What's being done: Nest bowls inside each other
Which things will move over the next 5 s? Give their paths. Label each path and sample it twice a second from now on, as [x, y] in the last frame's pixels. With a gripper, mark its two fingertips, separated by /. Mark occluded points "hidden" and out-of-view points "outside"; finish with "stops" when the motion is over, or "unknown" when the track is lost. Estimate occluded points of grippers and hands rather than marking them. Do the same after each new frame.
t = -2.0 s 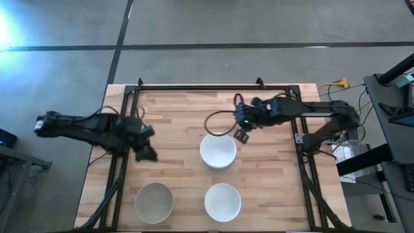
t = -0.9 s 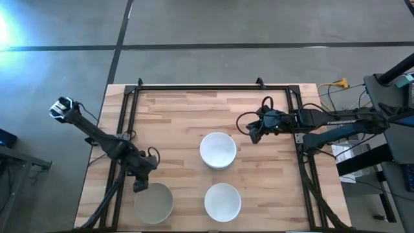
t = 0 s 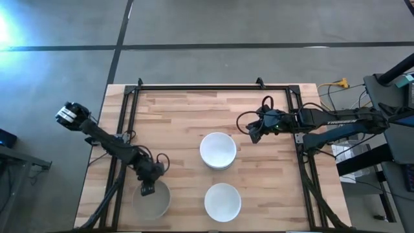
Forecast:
gray bowl: [151, 200] [158, 179] [186, 136] [211, 125] [220, 123] [222, 131] [221, 144] [219, 146] [218, 147] [217, 146] [215, 144]
robot's left gripper: [153, 187]/[153, 188] [159, 168]/[159, 168] [184, 118]/[184, 118] [213, 116]/[213, 116] [217, 118]/[217, 118] [217, 124]/[217, 124] [214, 136]/[214, 136] [210, 137]/[210, 137] [210, 137]/[212, 140] [208, 134]/[213, 140] [206, 133]/[211, 139]
robot's right gripper: [246, 127]/[248, 125] [246, 128]/[248, 127] [247, 123]/[249, 121] [253, 117]/[254, 116] [262, 115]/[263, 113] [261, 116]/[263, 114] stops

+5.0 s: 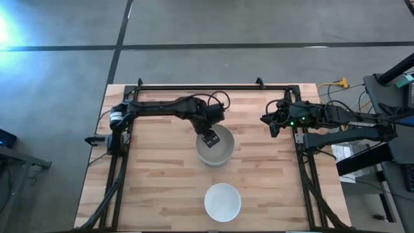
robot's left gripper: [206, 133]/[211, 139] [204, 126]/[209, 133] [200, 122]/[205, 129] [195, 111]/[200, 118] [177, 115]/[182, 121] [175, 117]/[178, 122] [184, 124]/[185, 130] [175, 142]/[174, 149] [165, 140]/[165, 147] stops
robot's right gripper: [260, 119]/[262, 117] [260, 120]/[262, 118] [260, 120]/[261, 118] [256, 120]/[258, 118] [244, 136]/[244, 134] [239, 145]/[239, 143] [240, 151]/[240, 149] [243, 175]/[243, 173] [241, 195]/[243, 192] [237, 193]/[242, 189] [237, 189]/[243, 185]

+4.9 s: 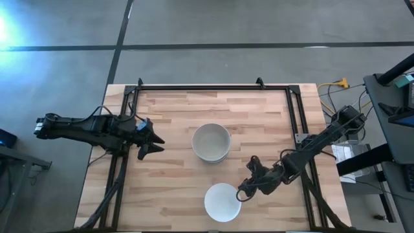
white bowl: [223, 203] [221, 204] [223, 209] [222, 192] [218, 157] [216, 136] [216, 135] [214, 139] [210, 149] stops
robot's left gripper: [165, 143]/[165, 150] [165, 144]/[165, 150] [168, 145]/[168, 150] [168, 145]/[168, 151] [169, 146]/[168, 152] [174, 144]/[174, 149] [180, 140]/[180, 145] [183, 141]/[184, 145] stops
robot's right gripper: [238, 188]/[243, 184] [231, 198]/[236, 194] [231, 202]/[234, 199] [234, 198]/[234, 198] [231, 160]/[231, 160] [228, 112]/[228, 112] [225, 111]/[225, 111] [218, 125]/[218, 125] [214, 136]/[215, 133] [209, 131]/[210, 126] [204, 127]/[204, 127]

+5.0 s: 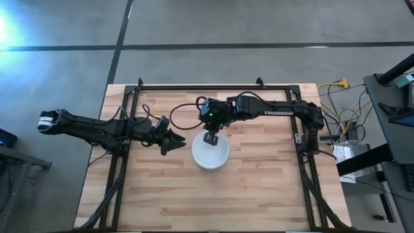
robot's left gripper: [185, 140]/[186, 144] [186, 140]/[187, 144] [186, 140]/[187, 144] [186, 138]/[187, 143] [186, 139]/[188, 143] [196, 143]/[197, 148] [196, 133]/[197, 138] [191, 129]/[192, 134] [190, 125]/[190, 130] [162, 92]/[162, 99] [119, 83]/[118, 89]
robot's right gripper: [204, 127]/[204, 127] [203, 130]/[203, 130] [212, 133]/[212, 133] [225, 151]/[225, 151] [225, 147]/[225, 147] [225, 147]/[225, 147] [228, 146]/[228, 146] [231, 151]/[231, 151] [228, 142]/[228, 142] [255, 103]/[255, 103] [311, 87]/[311, 87]

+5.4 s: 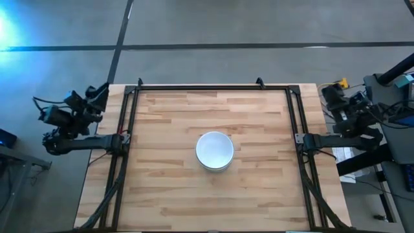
robot's left gripper: [116, 84]/[116, 89] [138, 98]/[138, 102] [146, 104]/[145, 108] [154, 112]/[153, 116] [166, 131]/[166, 134] [168, 134]/[168, 138] stops
robot's right gripper: [329, 86]/[329, 86] [312, 95]/[312, 95] [309, 100]/[309, 100] [282, 110]/[282, 110] [262, 127]/[262, 127] stops

